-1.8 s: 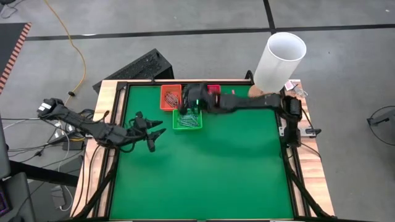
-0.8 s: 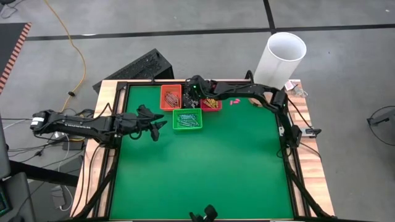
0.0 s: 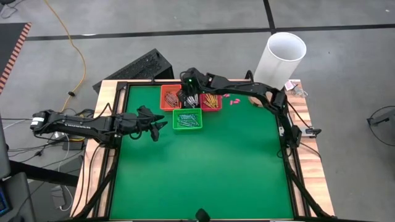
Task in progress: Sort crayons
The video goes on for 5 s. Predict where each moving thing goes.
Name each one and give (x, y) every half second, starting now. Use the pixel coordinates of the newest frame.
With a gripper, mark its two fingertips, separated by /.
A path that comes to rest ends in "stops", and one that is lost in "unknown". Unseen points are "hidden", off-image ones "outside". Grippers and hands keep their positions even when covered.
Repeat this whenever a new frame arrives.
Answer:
robot's left gripper: (165, 117)/(167, 121) (167, 114)/(169, 118) (170, 116)/(170, 119) (157, 102)/(158, 107) (118, 81)/(118, 87) (112, 86)/(113, 91) (130, 97)/(131, 102) (140, 102)/(141, 107) (144, 106)/(145, 110) (154, 117)/(154, 121) (155, 128)/(154, 133)
robot's right gripper: (181, 89)/(185, 86) (185, 83)/(188, 79) (215, 87)/(217, 81) (234, 97)/(236, 91) (248, 98)/(248, 91) (254, 102)/(255, 95) (261, 107)/(261, 101) (265, 112)/(265, 107) (268, 114)/(267, 109) (261, 121)/(260, 116) (257, 126)/(256, 121)

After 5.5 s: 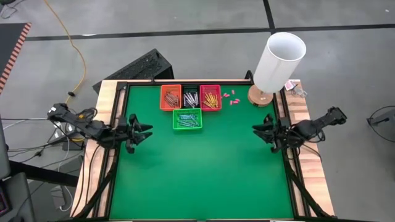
robot's left gripper: (152, 127)/(152, 133) (154, 131)/(154, 137) (156, 142)/(154, 148) (157, 138)/(157, 144) (157, 136)/(156, 141) (158, 134)/(156, 140) (157, 130)/(155, 135) stops
robot's right gripper: (250, 132)/(250, 128) (249, 132)/(248, 127) (247, 134)/(247, 130) (247, 134)/(247, 130) (247, 133)/(247, 129) (246, 130)/(247, 125) (246, 127)/(247, 122) stops

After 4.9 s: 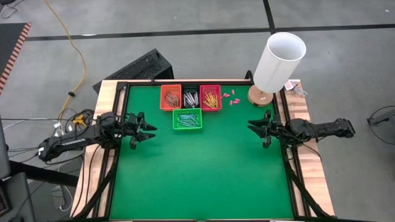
robot's left gripper: (157, 130)/(155, 135) (157, 124)/(157, 129) (157, 121)/(157, 126) stops

